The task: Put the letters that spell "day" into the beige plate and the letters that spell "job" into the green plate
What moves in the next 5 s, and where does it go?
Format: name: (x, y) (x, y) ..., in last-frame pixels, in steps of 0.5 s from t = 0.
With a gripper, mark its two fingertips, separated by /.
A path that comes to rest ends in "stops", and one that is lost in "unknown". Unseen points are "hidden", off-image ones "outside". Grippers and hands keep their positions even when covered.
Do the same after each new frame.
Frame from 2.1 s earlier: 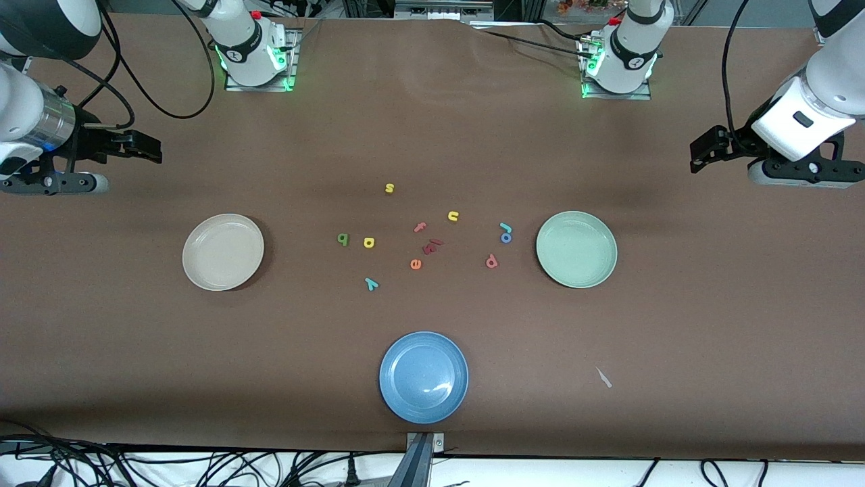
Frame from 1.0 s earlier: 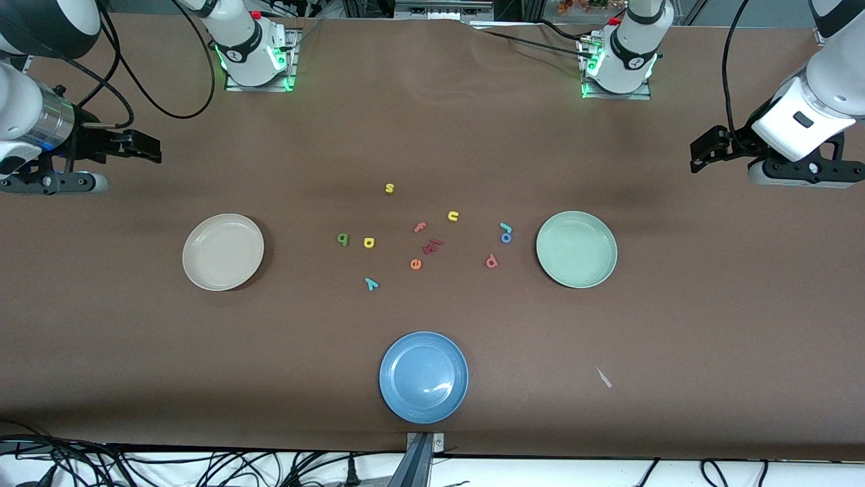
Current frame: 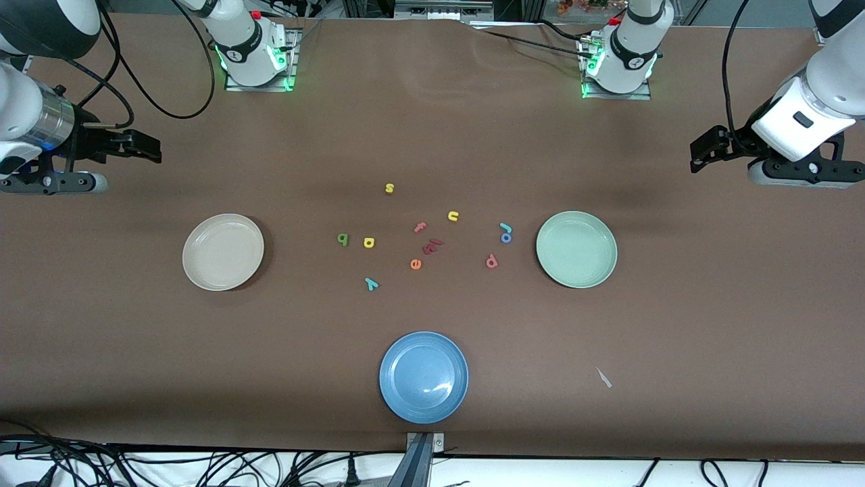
robot's left gripper: (694, 167)/(747, 170) (694, 167)/(746, 170) (694, 167)/(746, 170) (694, 167)/(746, 170) (694, 167)/(747, 170) (691, 173)/(744, 176) (688, 175)/(740, 178) (678, 177)/(728, 181) (676, 178)/(726, 182) (667, 176)/(717, 181) (655, 171)/(705, 178)

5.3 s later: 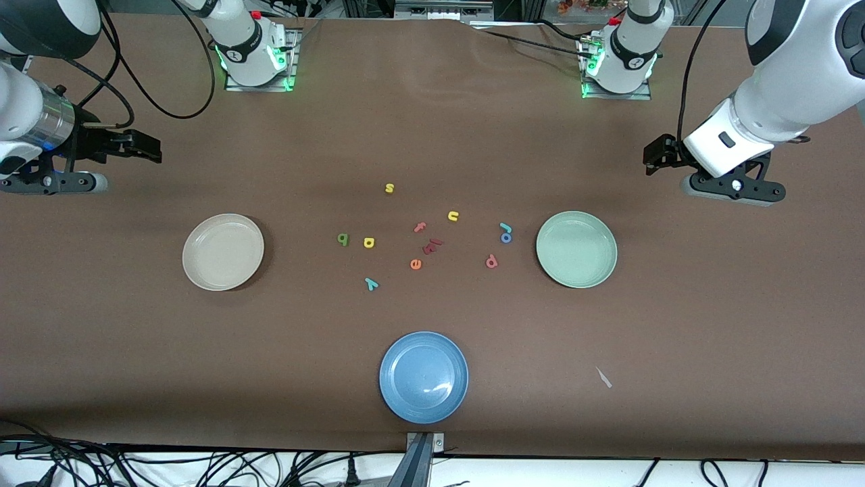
robot's left gripper: (650, 169)/(700, 177) (651, 169)/(702, 177) (617, 168)/(664, 181) (529, 207)/(569, 214) (483, 212)/(518, 206) (495, 213)/(511, 208) (497, 223)/(509, 218) (498, 229)/(510, 224) (503, 229)/(506, 227) (516, 229)/(520, 227) (564, 247)/(569, 246)
robot's right gripper: (107, 159)/(157, 158) (126, 173)/(174, 172) (182, 200)/(228, 196) (254, 220)/(295, 220) (309, 230)/(346, 234) (318, 235)/(353, 238) (322, 238)/(352, 240) (328, 240)/(349, 242) (339, 241)/(349, 242) (328, 243)/(338, 244) (266, 242)/(276, 243)

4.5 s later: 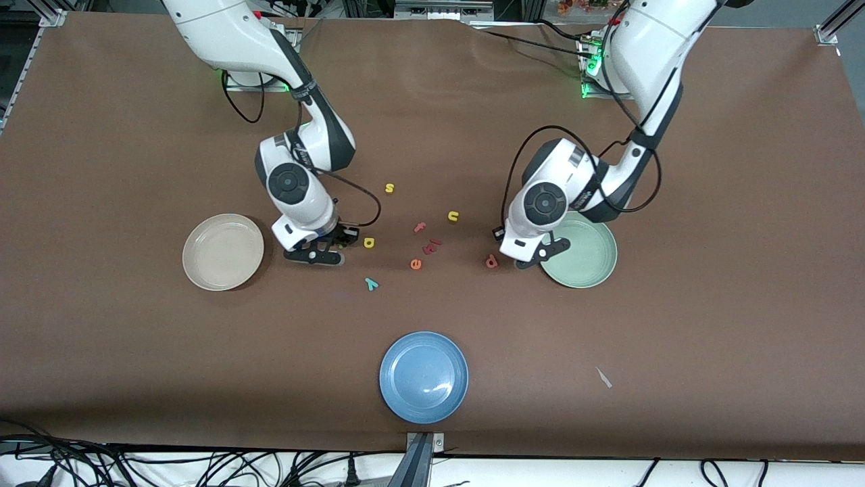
robot's left gripper: (513, 228)/(517, 227) (562, 246)/(566, 245) (562, 244)/(567, 243) (554, 245)/(571, 241) (522, 249)/(559, 242) (494, 243)/(529, 235) (493, 240)/(520, 232) (494, 245)/(518, 237) (501, 242)/(510, 239) (506, 241)/(514, 238) (548, 243)/(557, 240)
robot's right gripper: (331, 243)/(341, 244) (268, 242)/(279, 243) (221, 245)/(232, 245) (235, 245)/(267, 246) (286, 242)/(320, 248) (323, 242)/(356, 251) (346, 236)/(378, 245) (351, 240)/(376, 247) (359, 240)/(375, 245) (365, 243)/(375, 246) (334, 248)/(344, 250)

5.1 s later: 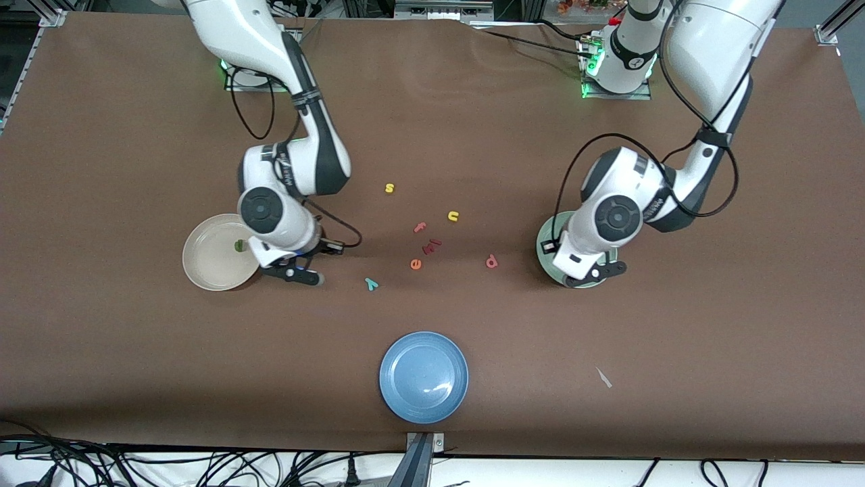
teal letter y: (370, 284) (370, 284) (370, 284) (370, 284) (370, 284) (370, 284) (370, 284) (370, 284) (370, 284) (357, 283) (330, 281)
robot's left gripper: (559, 246)/(568, 244) (579, 240)/(588, 238) (572, 238)/(591, 236) (541, 244)/(580, 243) (490, 243)/(527, 246) (481, 261)/(514, 261) (485, 265)/(510, 265) (477, 262)/(503, 260) (481, 262)/(501, 261) (485, 263)/(496, 262) (495, 266)/(505, 265)
robot's right gripper: (316, 248)/(327, 250) (262, 240)/(272, 241) (222, 231)/(239, 232) (246, 239)/(282, 240) (292, 250)/(329, 247) (329, 266)/(365, 259) (346, 281)/(380, 271) (350, 285)/(380, 275) (359, 285)/(379, 278) (368, 283)/(373, 281) (342, 279)/(347, 277)

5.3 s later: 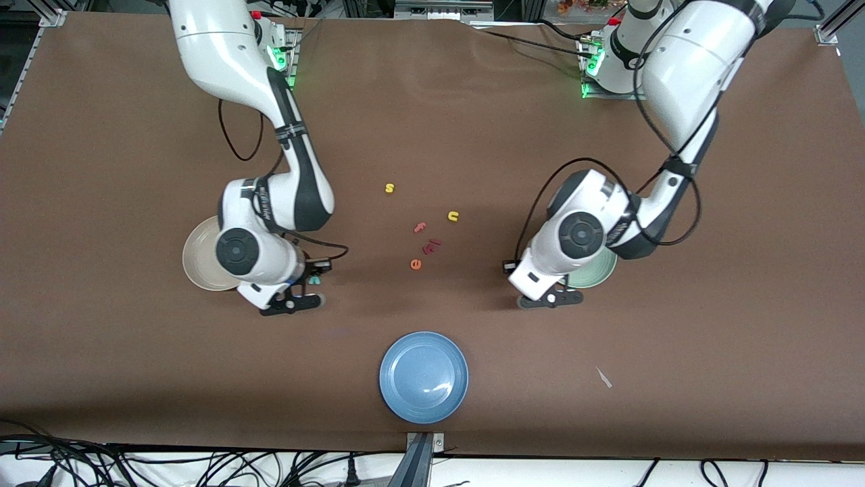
teal letter y: (315, 280) hidden hidden hidden hidden (230, 264) stops
robot's left gripper: (522, 271)/(533, 270) (573, 266)/(583, 266) (569, 261)/(583, 261) (566, 270)/(602, 268) (588, 255)/(631, 254) (629, 220)/(681, 222) (688, 189)/(743, 199) (693, 184)/(748, 192) stops
robot's right gripper: (308, 271)/(313, 270) (256, 258)/(262, 258) (216, 250)/(225, 250) (236, 247)/(270, 248) (246, 238)/(285, 240) (231, 213)/(276, 212) (149, 189)/(196, 192) (107, 166)/(157, 169) (97, 172)/(148, 171) stops

